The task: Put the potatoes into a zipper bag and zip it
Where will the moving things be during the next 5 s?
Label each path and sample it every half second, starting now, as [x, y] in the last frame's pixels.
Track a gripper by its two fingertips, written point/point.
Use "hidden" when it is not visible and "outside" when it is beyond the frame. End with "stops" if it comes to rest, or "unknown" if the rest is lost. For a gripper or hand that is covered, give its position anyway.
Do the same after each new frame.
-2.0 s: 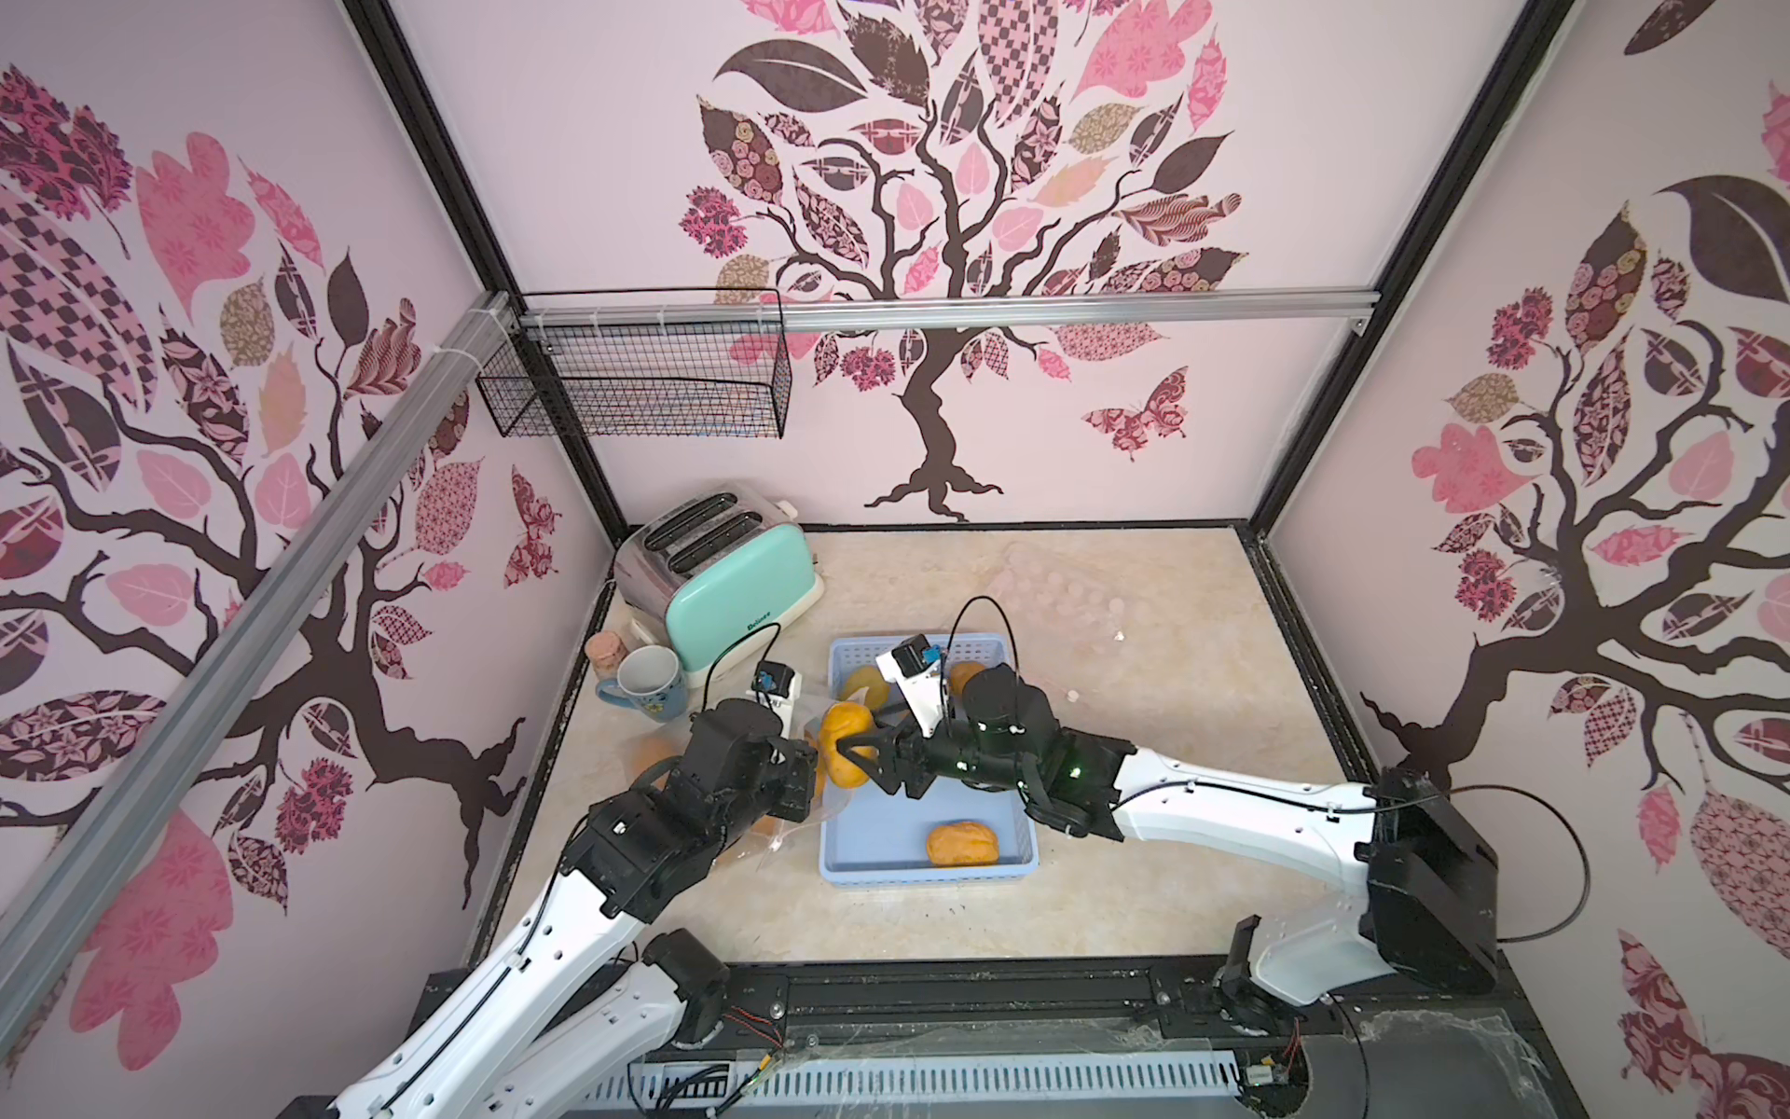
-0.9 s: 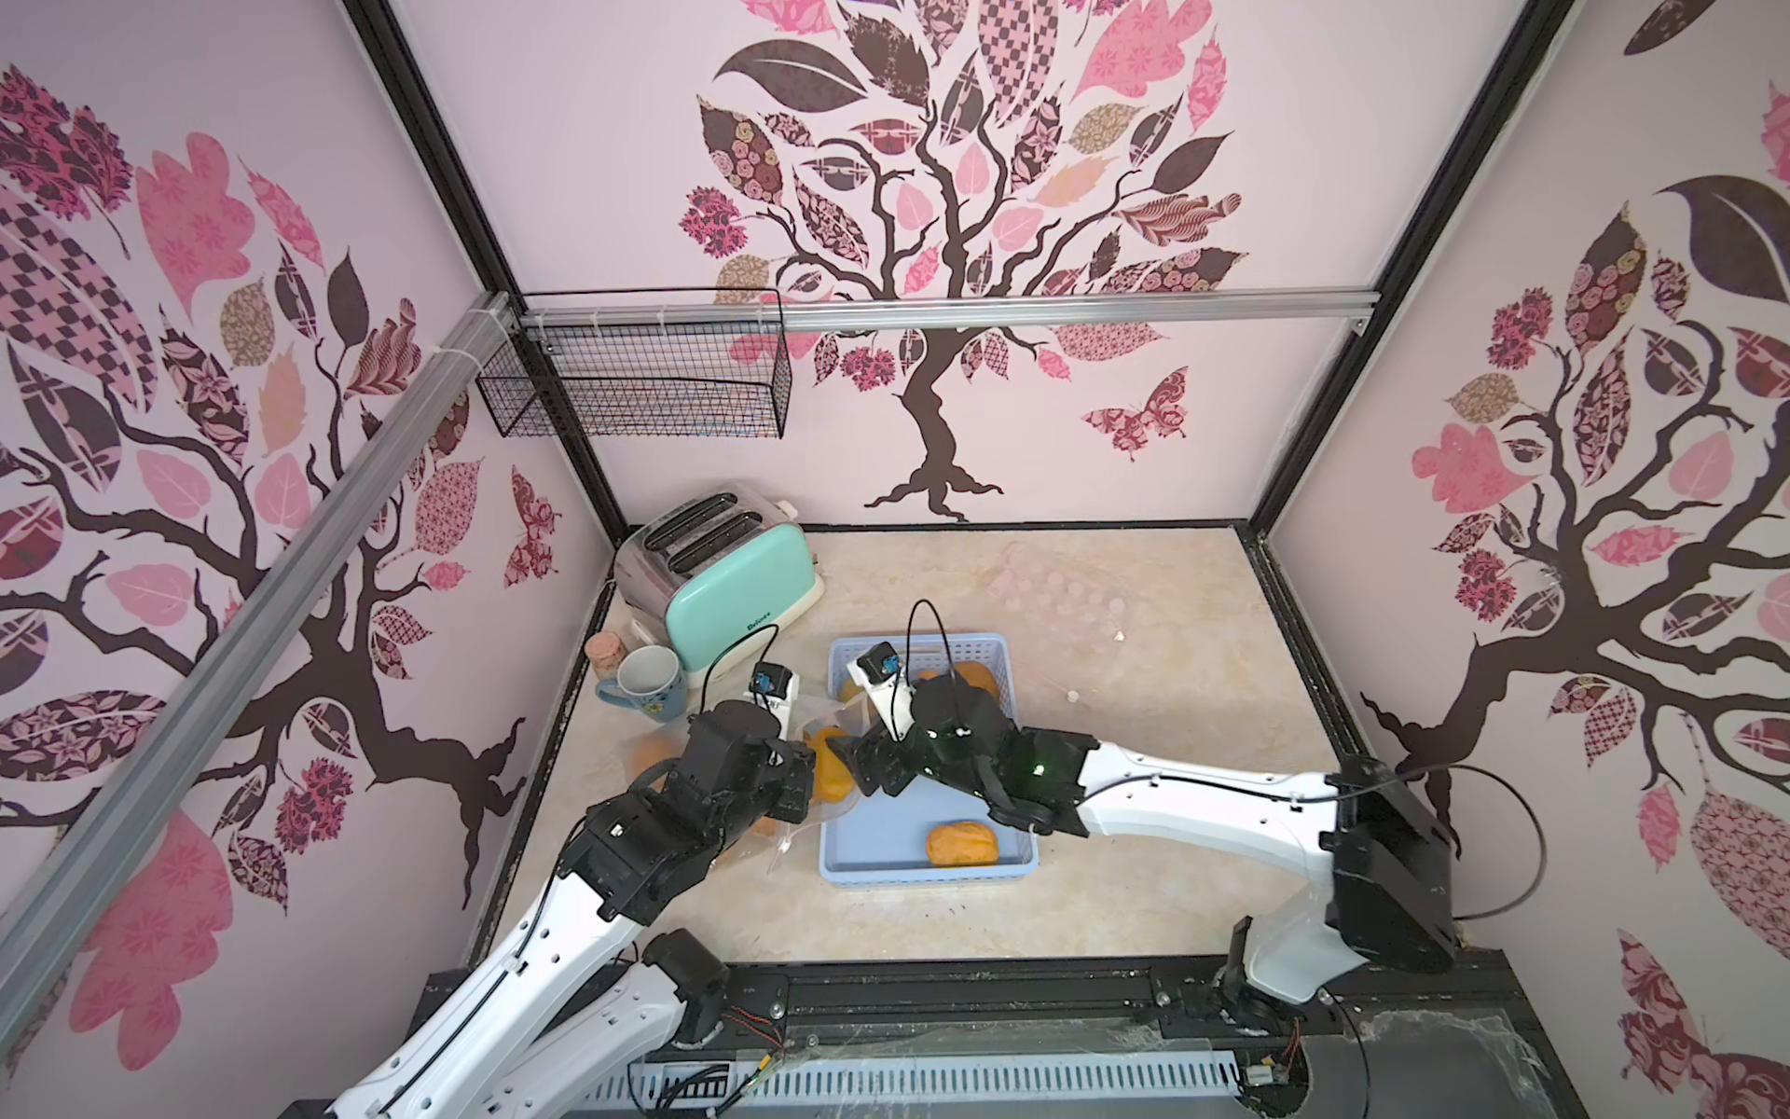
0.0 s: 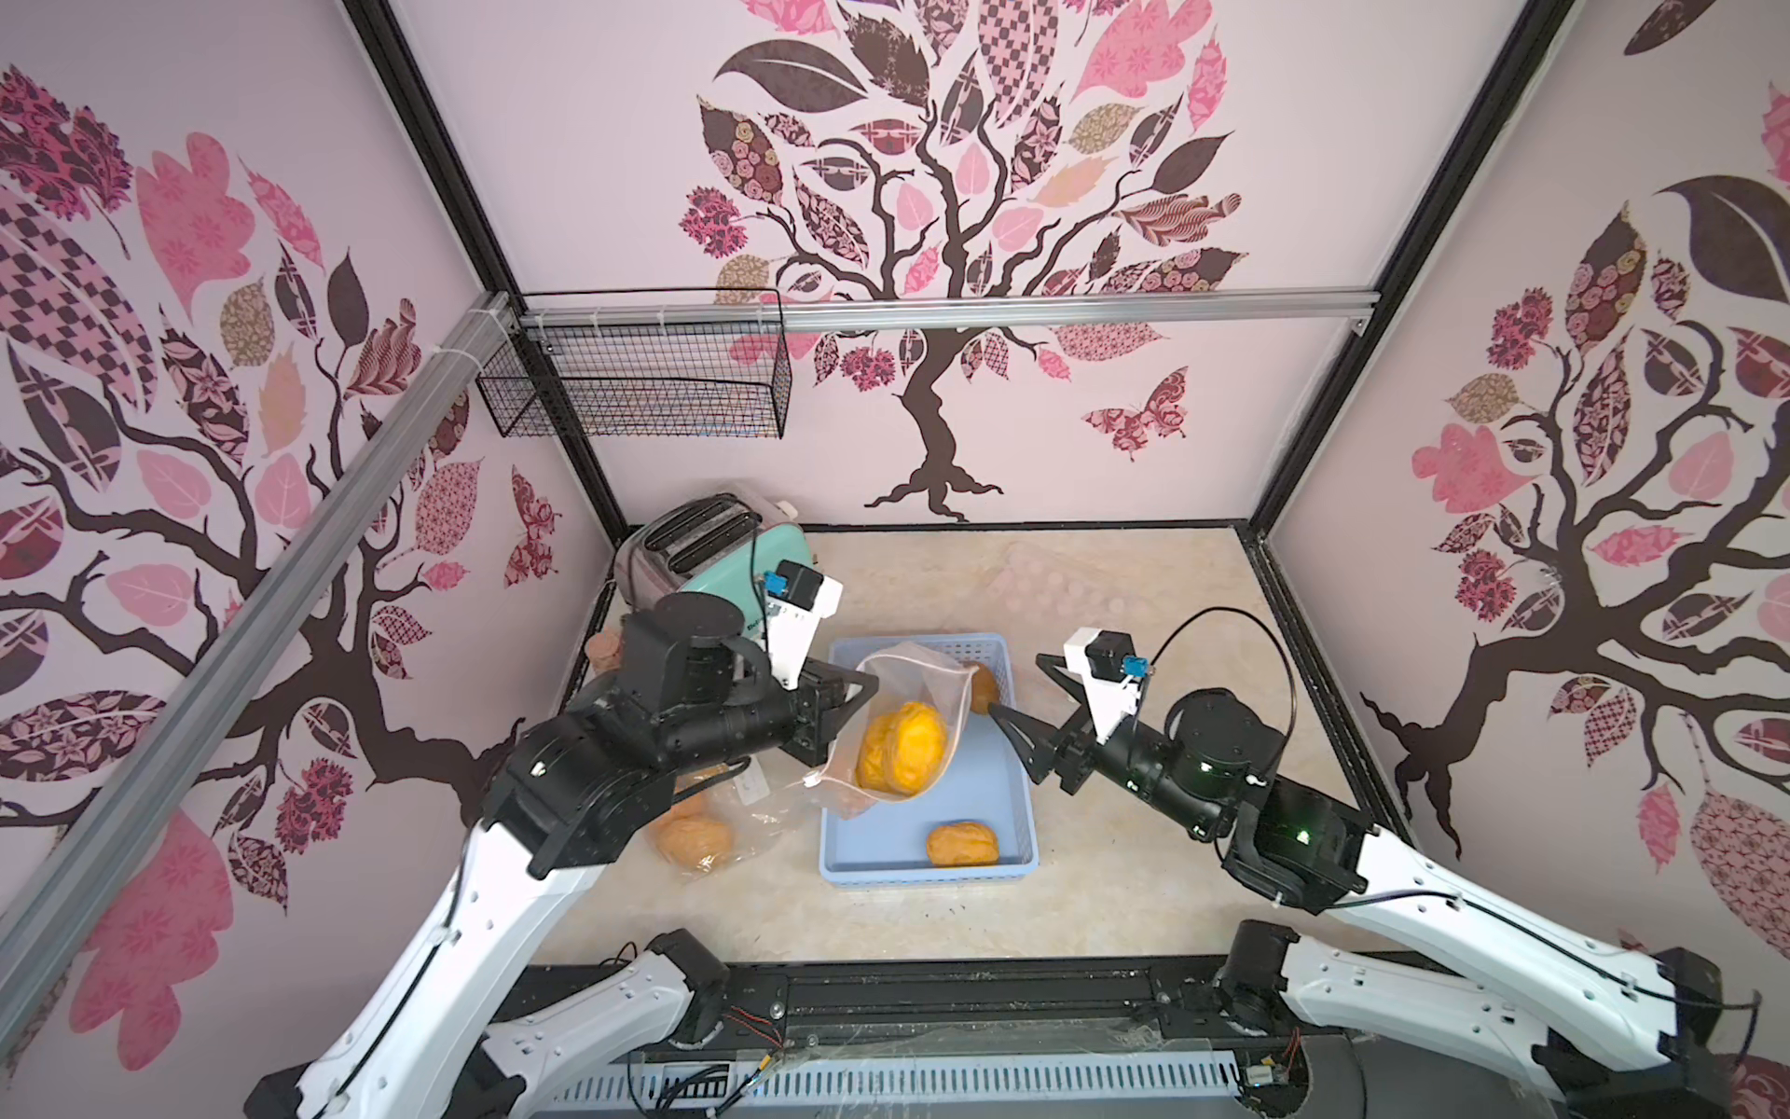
yellow-orange potato: [915, 747] [943, 797] [941, 811] [943, 808] [954, 783] [968, 769] [968, 764] [970, 761] [971, 763] [966, 779] [958, 796]
golden potato: [884, 753] [903, 811] [900, 820] [902, 818] [908, 803] [906, 803] [912, 797] [912, 797] [910, 791] [898, 807] [895, 818]
clear dotted zipper bag: [884, 733] [917, 800] [914, 812] [915, 812] [920, 796] [917, 792] [926, 786] [926, 786] [926, 784] [921, 794] [917, 806]
robot's left gripper: [875, 683]/[875, 683] [915, 765]/[916, 765] [900, 784]/[901, 784] [897, 781]/[906, 790] [857, 771]/[892, 821] [831, 775]/[869, 826] [839, 782]/[860, 808] [846, 793]/[861, 812] [850, 802]/[851, 803] [842, 786]/[843, 787] [862, 808]/[863, 810]
robot's right gripper: [991, 707]/[1036, 659] [998, 788]/[1027, 723] [1000, 825]/[1003, 747] [981, 806]/[979, 790] [1013, 742]/[1013, 742] [1017, 730]/[1017, 730] [1018, 727]/[1018, 727] [1021, 726]/[1022, 726] [1021, 727]/[1022, 724] [1017, 729]/[1033, 670] [949, 795]/[945, 743]

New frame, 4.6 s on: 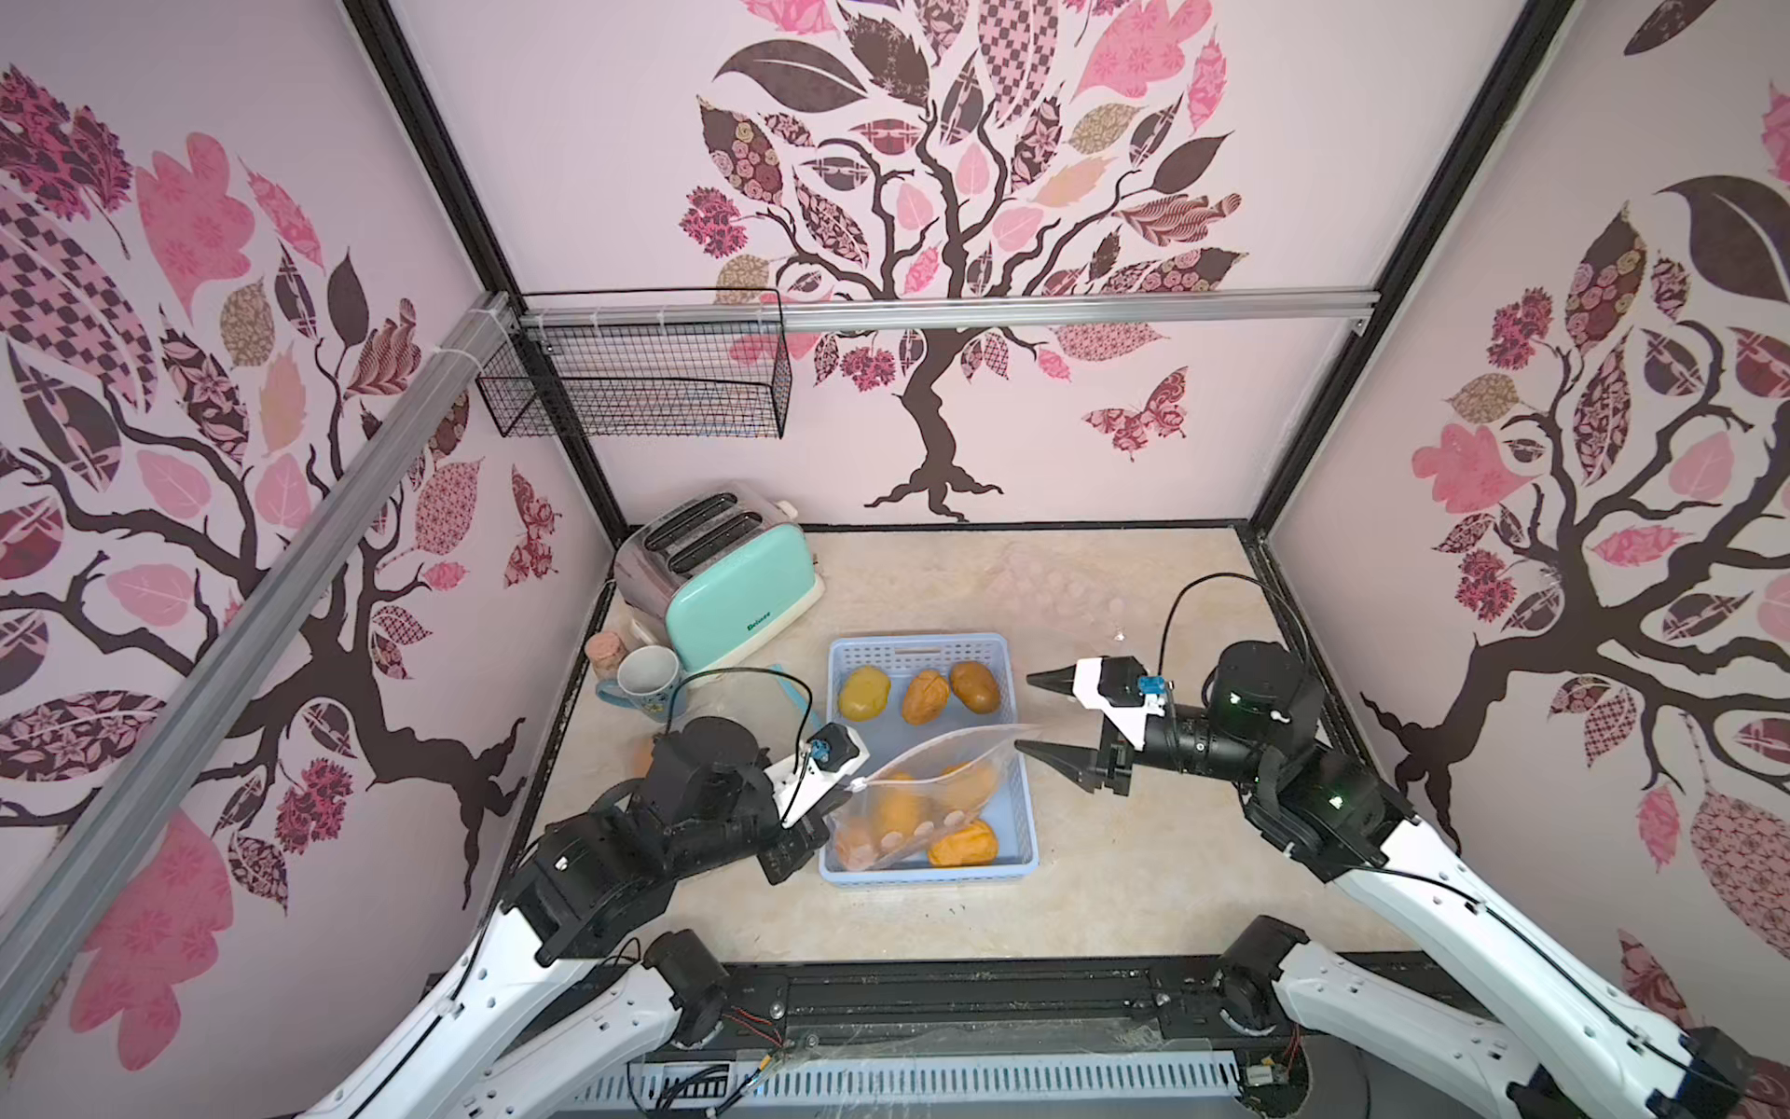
yellow-orange potato: [965, 783] [957, 799] [948, 814] [945, 818] [943, 822] [945, 825] [945, 822] [951, 815] [958, 814] [958, 825] [956, 833]
clear dotted zipper bag: [920, 797] [916, 808] [912, 820] [912, 822] [912, 825] [912, 828] [912, 825] [914, 815] [912, 821] [905, 829] [900, 833]
robot's left gripper: [848, 793]/[849, 795] [863, 809]/[863, 811] [869, 813]/[869, 814] [871, 814]/[872, 815] [866, 815]/[879, 848] [880, 821]/[886, 837] [879, 828]/[879, 830] [865, 790]/[866, 791] [859, 792]/[859, 793] [827, 791]/[828, 792] [806, 789]/[807, 791]
robot's right gripper: [1018, 742]/[1030, 680] [935, 801]/[930, 751] [885, 824]/[878, 785] [878, 814]/[876, 800] [879, 813]/[877, 805] [885, 822]/[883, 814] [885, 824]/[883, 816] [880, 787]/[879, 780] [917, 791]/[917, 783] [961, 799]/[960, 790] [1008, 811]/[1008, 801]

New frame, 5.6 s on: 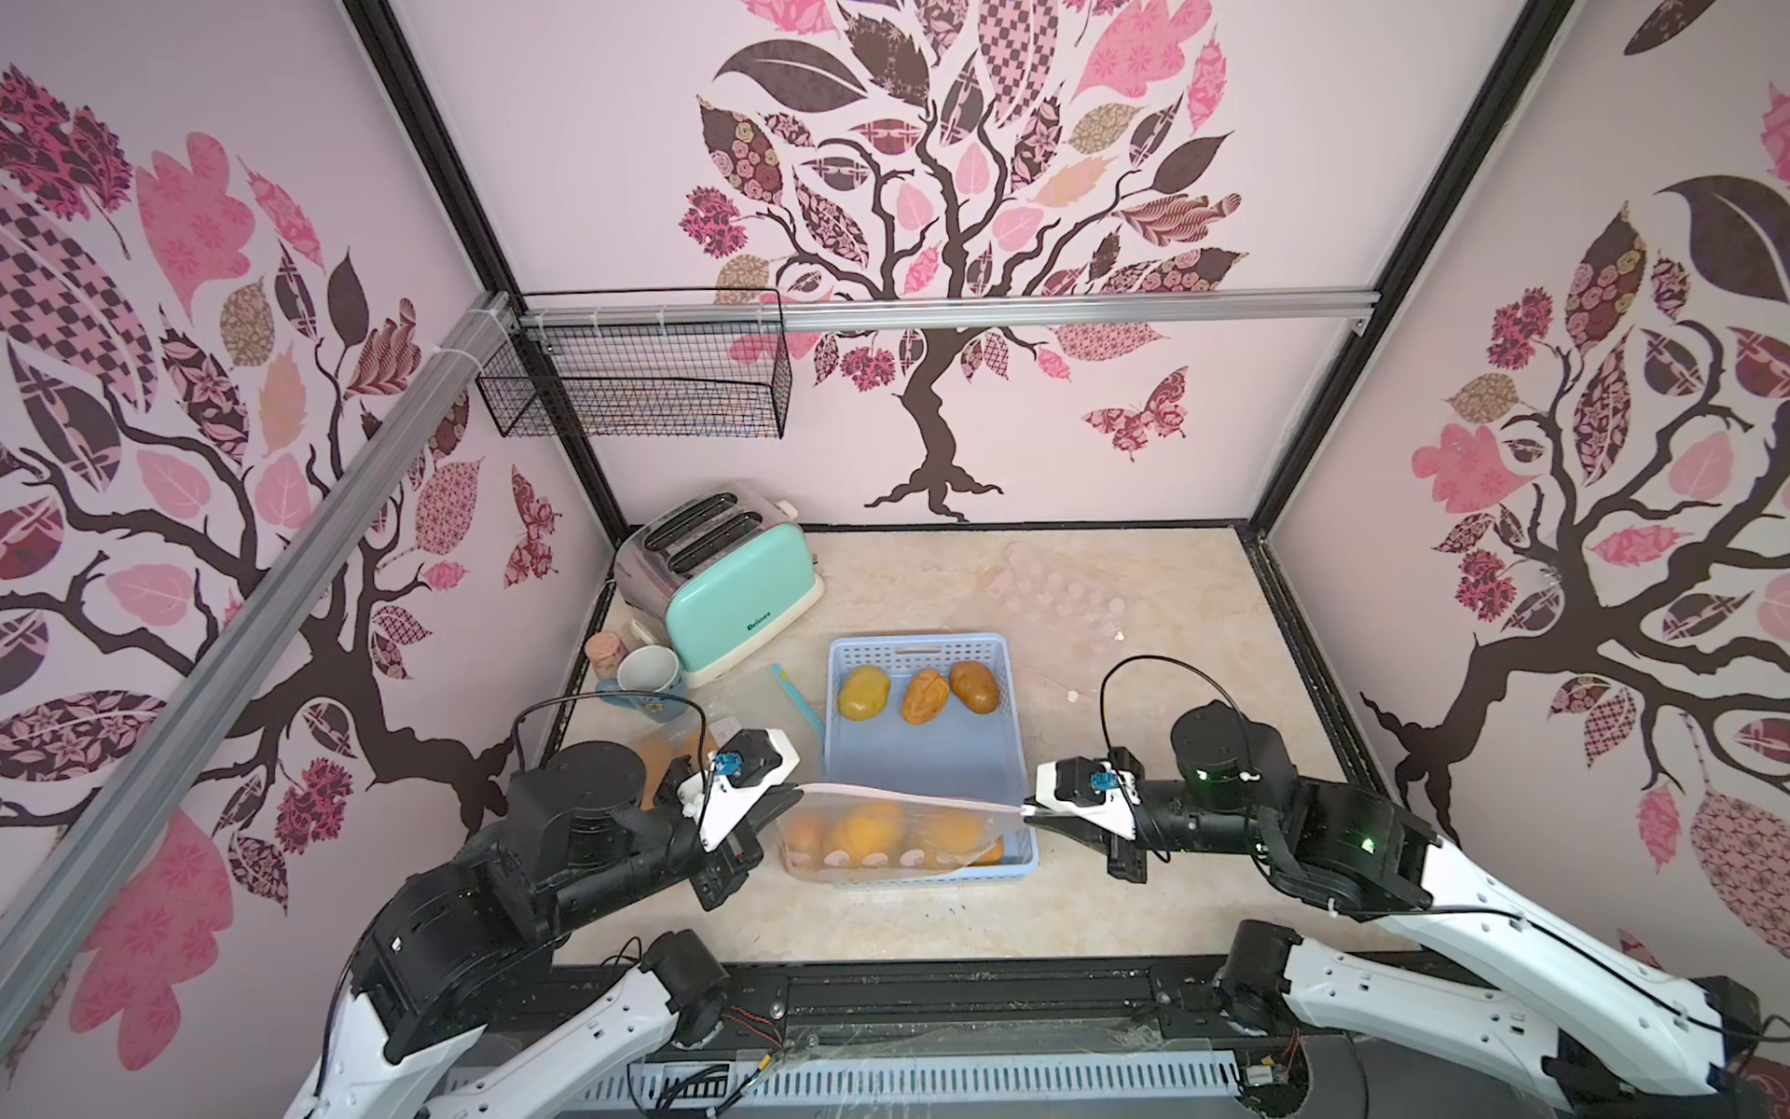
yellow-orange potato: [951, 831] [842, 781] [719, 677] [703, 724] [672, 732] [698, 747] [686, 747] stops
golden potato: [867, 828] [769, 781] [666, 697] [655, 741] [637, 765] [661, 792] [664, 801] hidden [674, 806] hidden hidden
clear dotted zipper bag: [898, 831] [792, 767] [696, 666] [681, 703] [671, 723] [707, 752] stops
robot's left gripper: [799, 789]/[800, 790] [723, 706]/[724, 707] [623, 652]/[625, 652] [578, 675]/[579, 675] [566, 691]/[568, 691] [594, 725]/[596, 726] [544, 686]/[545, 687] [674, 716]/[675, 717] [799, 745]/[818, 761] [783, 714]/[829, 738] [780, 730]/[826, 751]
robot's right gripper: [1026, 818]/[1027, 802] [1011, 812]/[1026, 737] [1002, 825]/[1015, 753] [992, 827]/[1006, 757] [985, 827]/[998, 758] [966, 828]/[976, 758] [967, 836]/[976, 766] [974, 846]/[982, 777] [973, 847]/[981, 777] [982, 819]/[1003, 757] [1045, 705]/[1097, 680]

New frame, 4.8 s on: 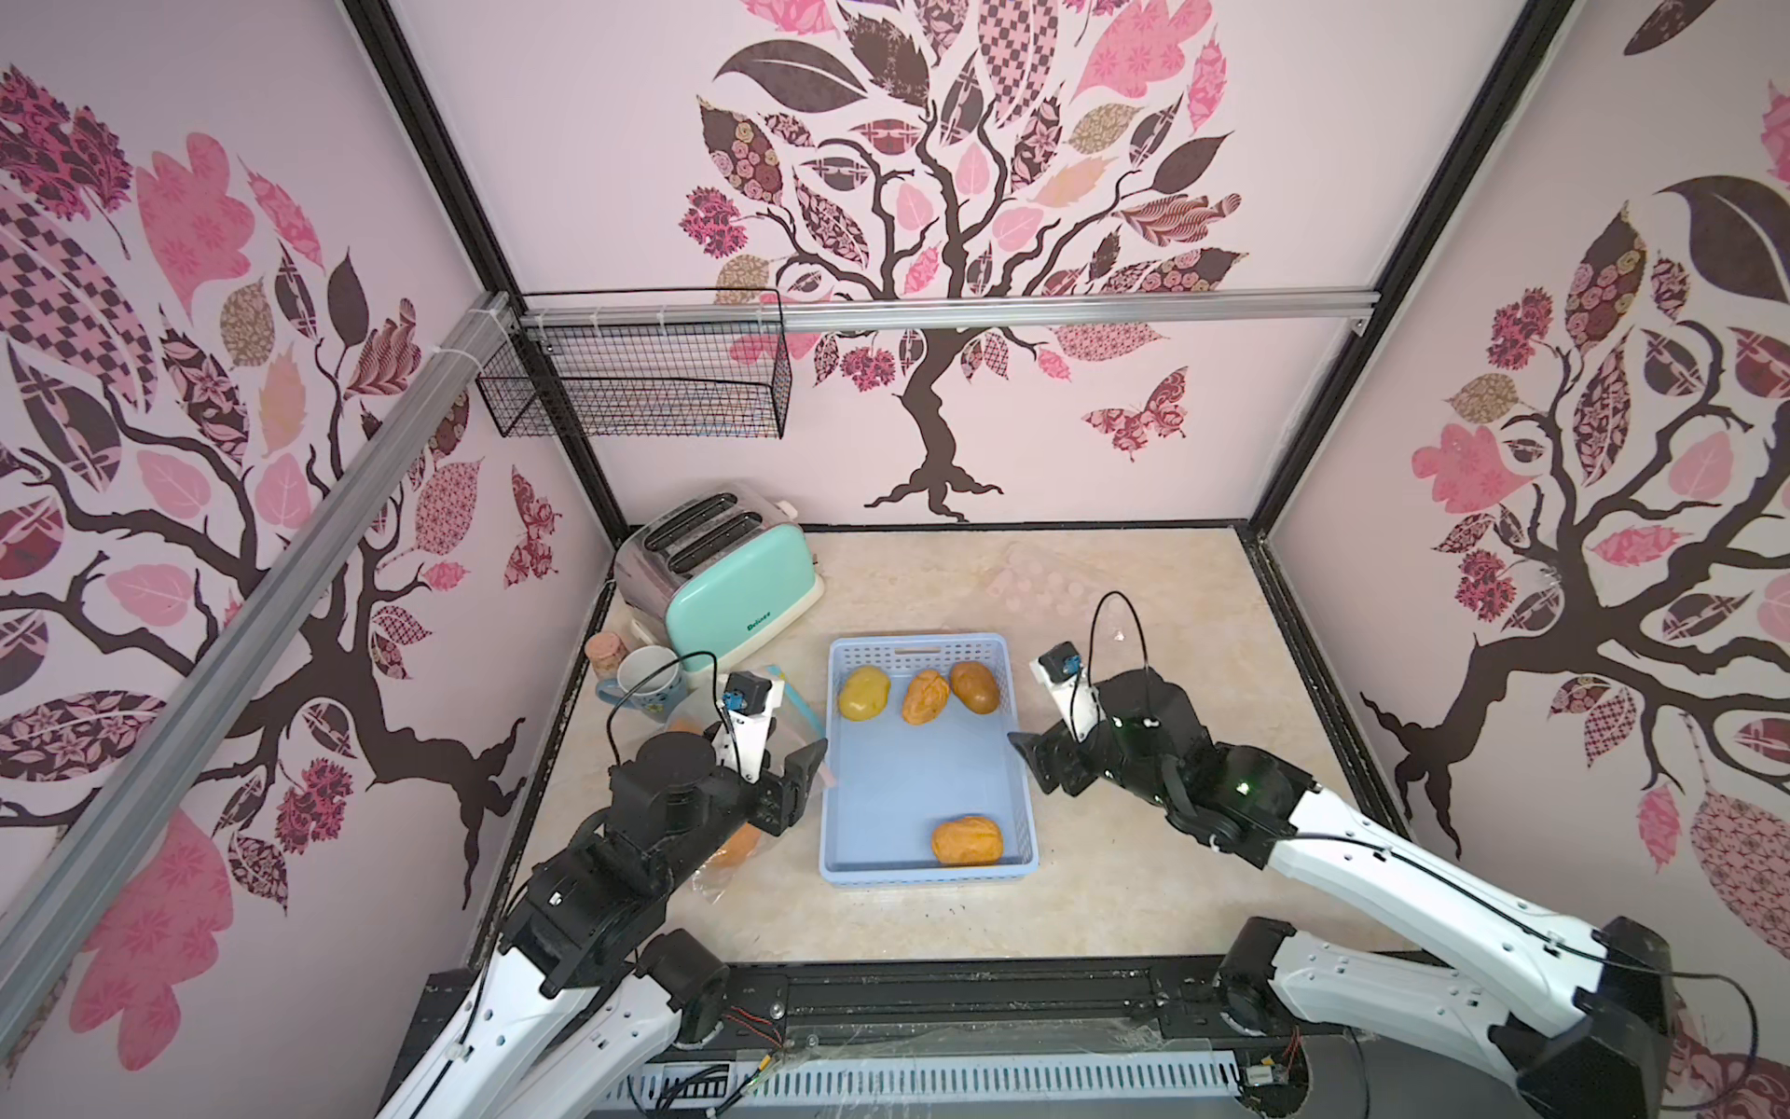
clear dotted zipper bag: [1052, 610] [1052, 610] [1052, 610] [1056, 612] [1062, 616] [1069, 620] [1066, 639] [1056, 668] [1057, 681] stops
robot's left gripper: [780, 722]/[826, 743] [779, 733]/[825, 754] [776, 736]/[822, 757] [779, 736]/[825, 757] [780, 737]/[826, 758] [780, 737]/[826, 758] [794, 743]/[840, 764] [919, 757]/[956, 771] [1009, 714]/[1041, 721] [1023, 689]/[1046, 692] [1041, 690]/[1042, 690]
robot's right gripper: [1009, 736]/[1057, 697] [1057, 701]/[1105, 677] [1029, 678]/[1063, 652] [1019, 672]/[1046, 651] [1020, 665]/[1038, 651] [1043, 654]/[1043, 654] [1098, 624]/[1099, 624] [1055, 699]/[1055, 699] [1051, 707]/[1052, 707] stops

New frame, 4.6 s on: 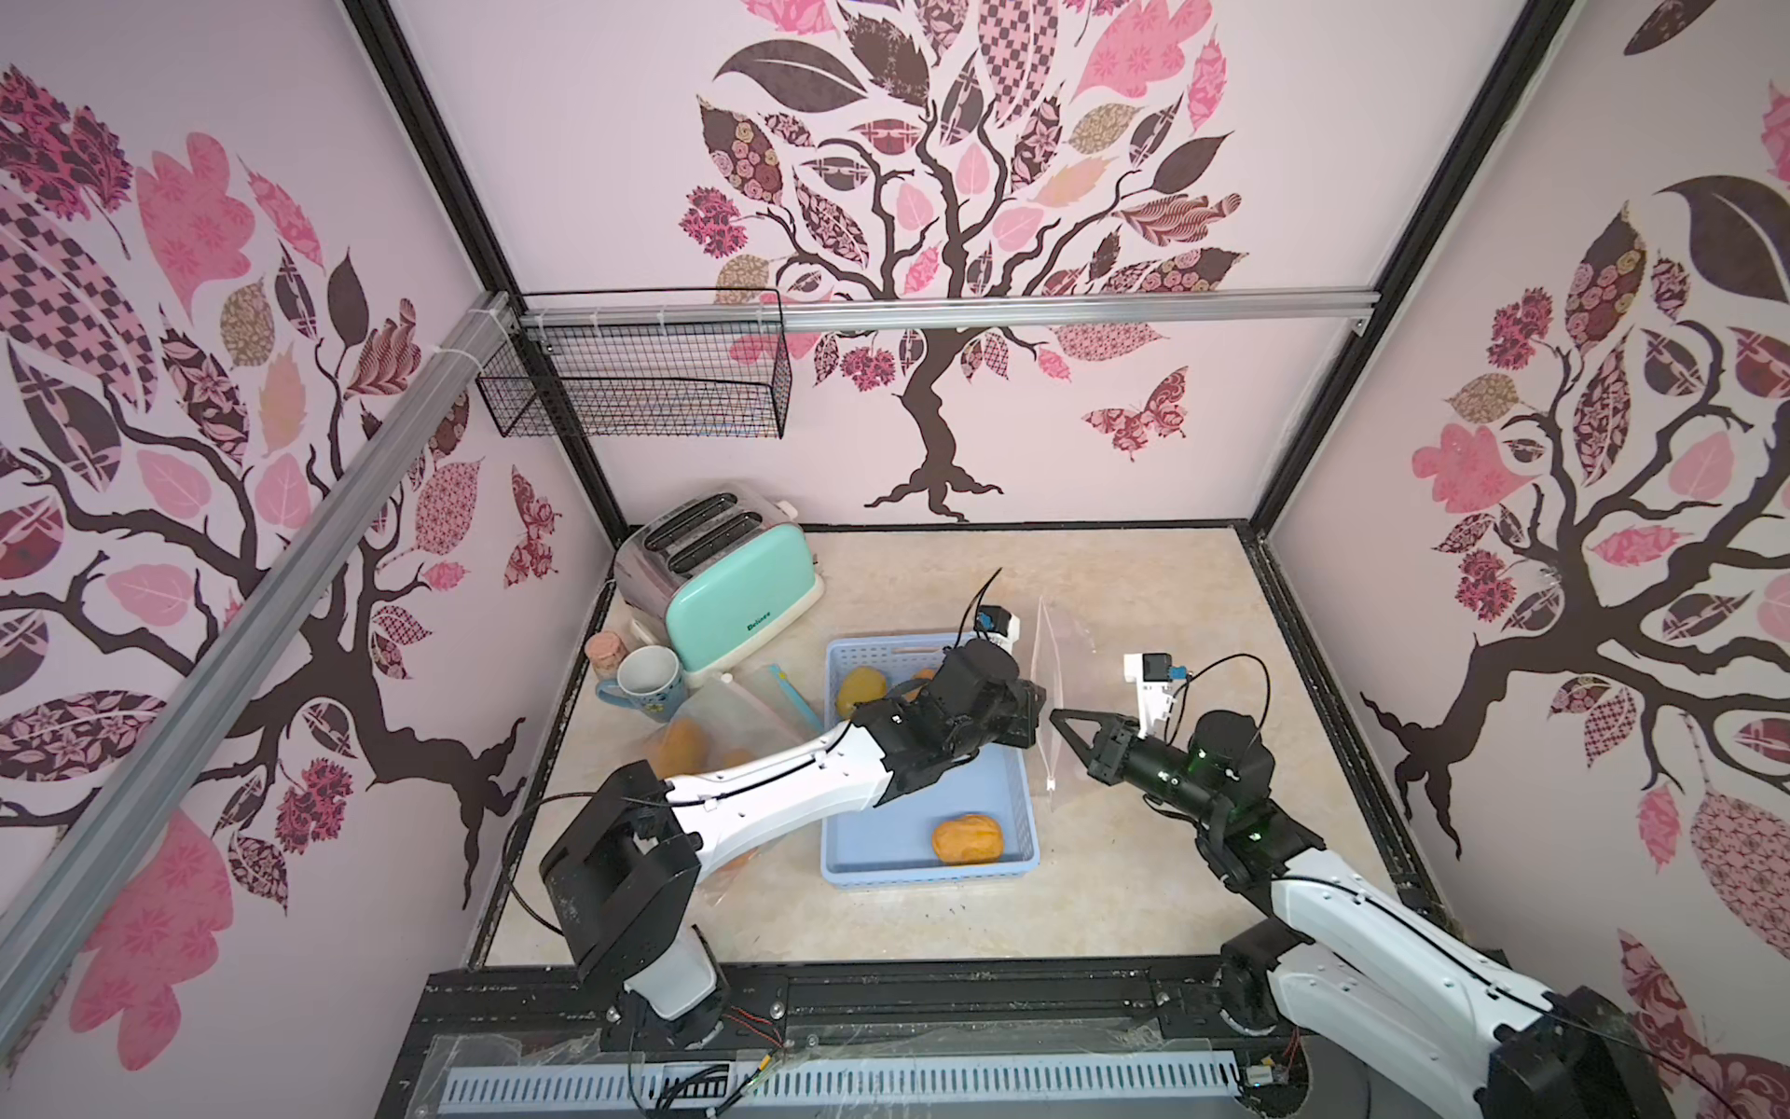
clear dotted zipper bag: [1060, 688] [1043, 680] [948, 602] [633, 625] [685, 692] [740, 735] [746, 734] [746, 732] [741, 730] [753, 734] [804, 746]
oblong orange potato: [968, 839] [968, 839] [968, 839] [968, 839] [968, 839] [968, 839] [968, 839] [968, 839] [968, 834] [956, 801] [958, 750]
robot's left gripper: [1023, 689]/[1042, 692] [1044, 690]/[1045, 690] [915, 619]/[916, 619] [560, 683]/[562, 683] [781, 742]/[783, 742] [818, 754]/[819, 755] [815, 755]/[816, 756] [810, 747]/[811, 747] [805, 745]/[806, 745] [804, 742]/[805, 743] [858, 734]/[859, 734]
robot's right gripper: [1053, 716]/[1053, 716] [1054, 717]/[1054, 717] [1068, 712]/[1096, 705] [1063, 716]/[1093, 710] [1057, 724]/[1082, 718] [990, 752]/[1013, 737] [972, 770]/[996, 729] [965, 839]/[979, 783] [960, 857]/[968, 806] [944, 831]/[952, 797] [937, 770]/[951, 736]

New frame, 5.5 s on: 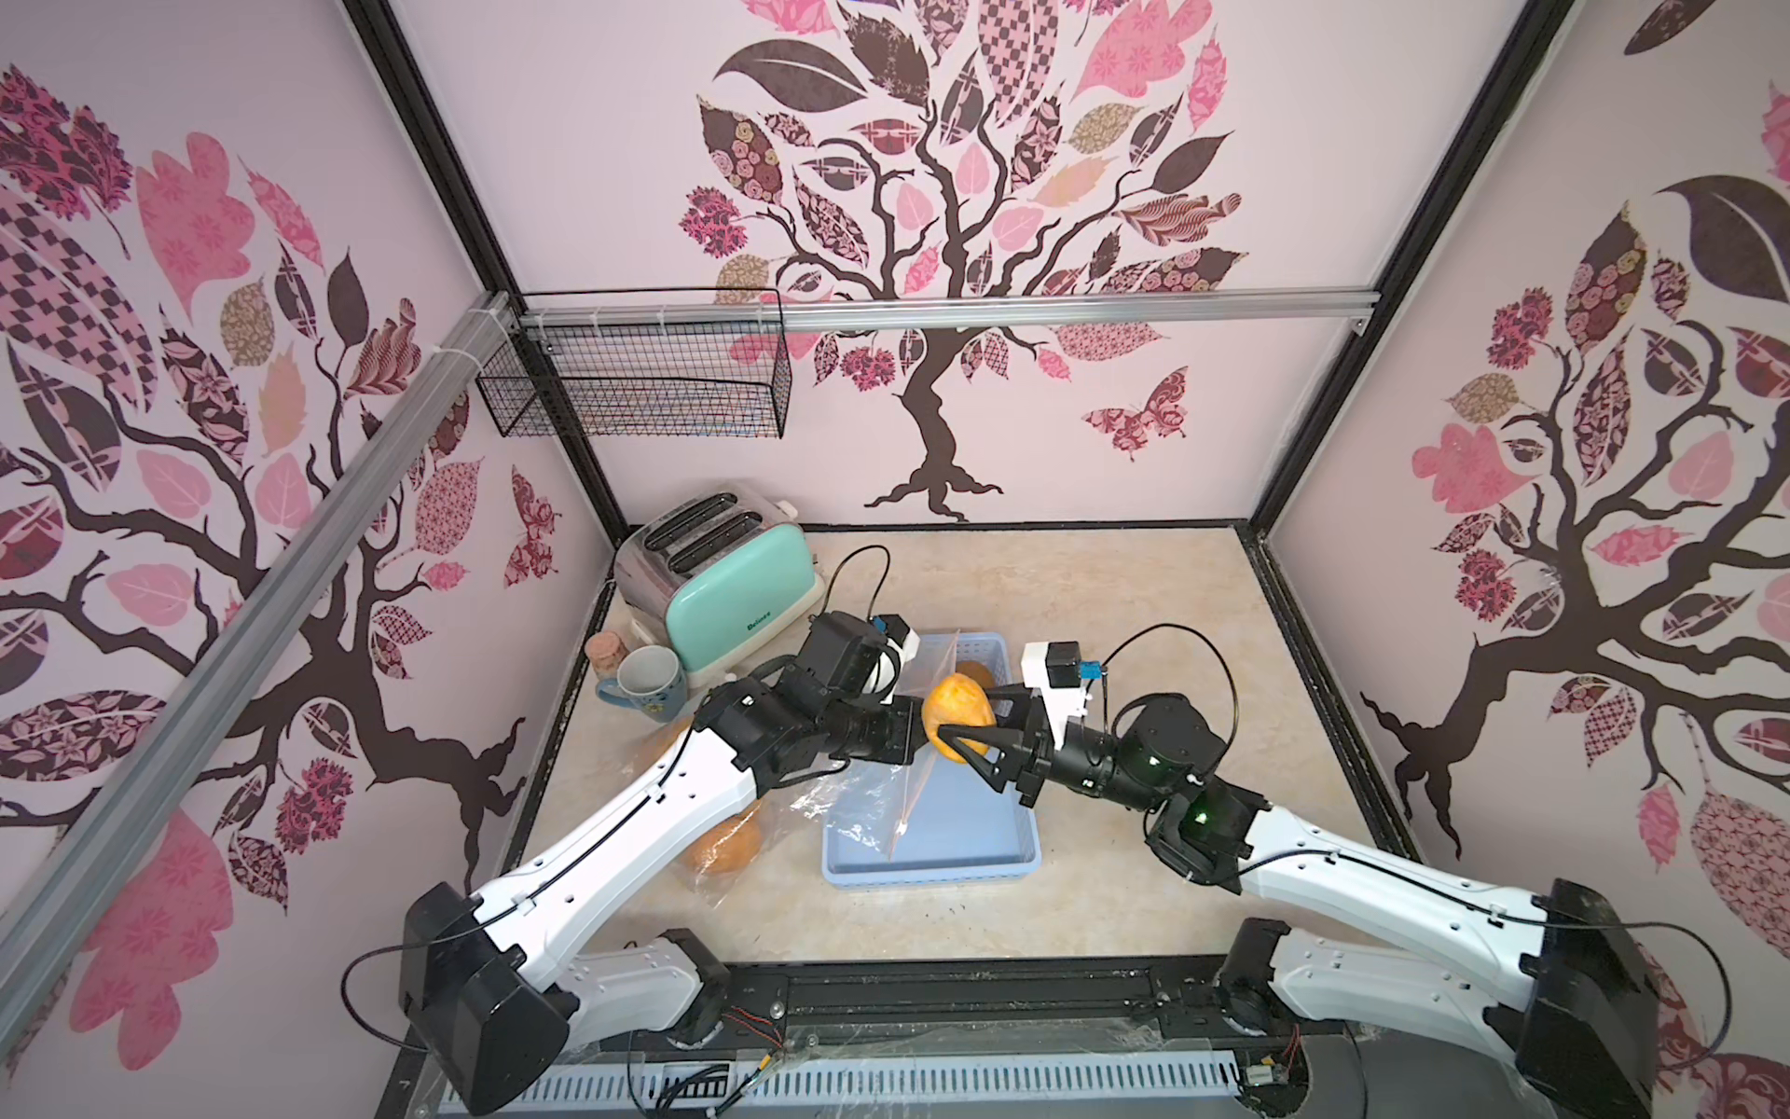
clear dotted zipper bag: [870, 753] [898, 727] [906, 730] [925, 745] [943, 760] stops
oblong orange potato: [959, 716] [971, 702] [996, 716] [1005, 717] [1014, 718] [1024, 719] [1012, 725] [1009, 732] [1011, 741] [1014, 749] [1008, 758]
robot's left gripper: [928, 732]/[929, 732] [948, 699]/[949, 699] [950, 702]/[951, 702] [1017, 736]/[1018, 736] [1017, 750]/[1018, 750] [1004, 745]/[1005, 745] [988, 744]/[989, 745] [988, 732]/[988, 733] [982, 730]/[983, 730] [995, 732]/[996, 733] [997, 735]/[998, 735]
robot's right gripper: [944, 732]/[954, 700] [954, 712]/[970, 687] [975, 731]/[996, 708] [1002, 699]/[1023, 672] [1010, 731]/[1032, 709] [1003, 730]/[1025, 708] [994, 747]/[1016, 727] [981, 738]/[1006, 723] [978, 742]/[1028, 721] [988, 747]/[1033, 716] [1027, 767]/[1042, 758]

